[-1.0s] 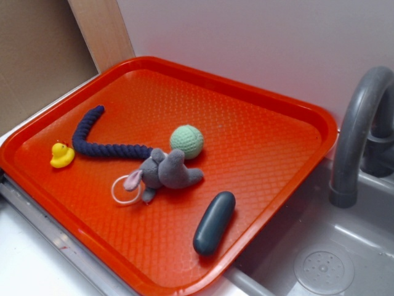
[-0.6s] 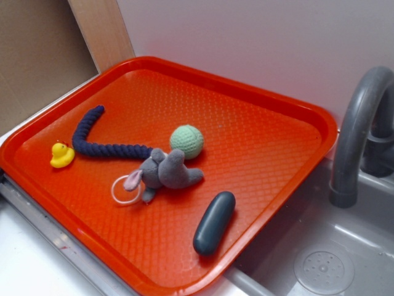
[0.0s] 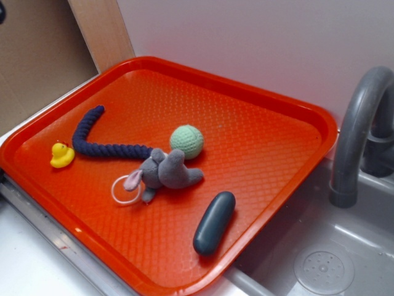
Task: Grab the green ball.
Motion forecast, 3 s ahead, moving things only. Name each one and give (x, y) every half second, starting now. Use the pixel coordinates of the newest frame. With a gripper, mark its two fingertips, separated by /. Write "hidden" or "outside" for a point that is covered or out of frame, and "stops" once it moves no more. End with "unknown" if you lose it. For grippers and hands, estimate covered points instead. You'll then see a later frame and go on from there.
green crocheted ball: (187, 142) (187, 142) (187, 142) (187, 142) hidden hidden (124, 80)
gray plush animal: (163, 173) (163, 173) (163, 173) (163, 173) (162, 173) (155, 179) (150, 183)
robot's right gripper: outside (54, 45)/(87, 41) (130, 79)/(165, 83) (167, 119)/(199, 128) (177, 153)/(206, 170) (178, 164)/(199, 176) (128, 86)/(144, 91)

